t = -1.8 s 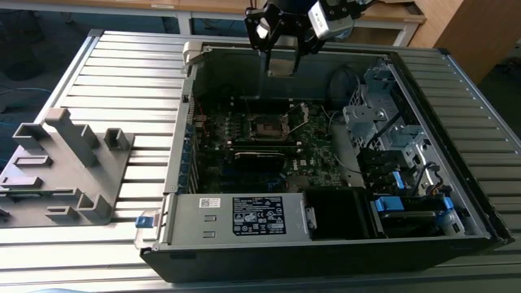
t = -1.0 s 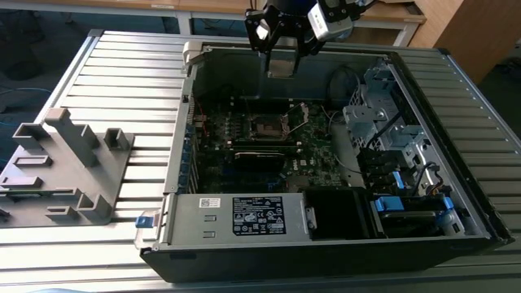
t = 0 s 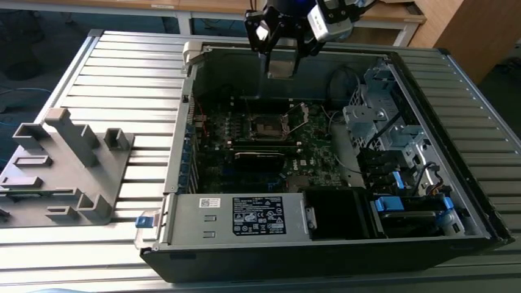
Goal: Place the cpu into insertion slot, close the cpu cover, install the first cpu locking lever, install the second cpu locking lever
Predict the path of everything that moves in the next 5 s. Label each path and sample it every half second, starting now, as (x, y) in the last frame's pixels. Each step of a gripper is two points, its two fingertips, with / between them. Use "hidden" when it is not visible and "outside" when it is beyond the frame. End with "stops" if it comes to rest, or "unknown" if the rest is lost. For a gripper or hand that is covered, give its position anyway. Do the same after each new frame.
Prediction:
silver CPU chip: (281, 70) (281, 70) (281, 71) (280, 73) (280, 74) (280, 76) (279, 78) stops
gripper: (291, 74)/(268, 74) (291, 74)/(268, 74) (291, 75)/(268, 75) (291, 77)/(268, 77) (290, 80)/(267, 80) (290, 83)/(267, 83) stops

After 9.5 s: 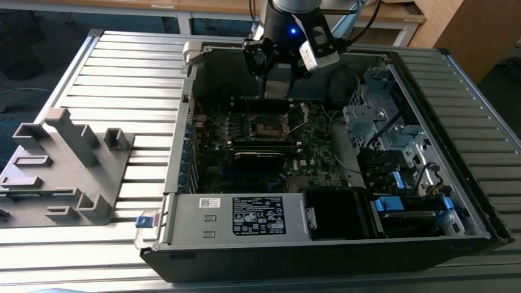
silver CPU chip: (277, 90) (276, 91) (276, 92) (276, 94) (276, 95) (275, 97) (275, 99) (274, 102) stops
gripper: (287, 93)/(266, 93) (287, 93)/(266, 93) (287, 95)/(266, 94) (287, 96)/(266, 96) (287, 97)/(266, 96) (286, 99)/(265, 98) (286, 101)/(265, 101) (285, 104)/(265, 104) (285, 105)/(264, 104) stops

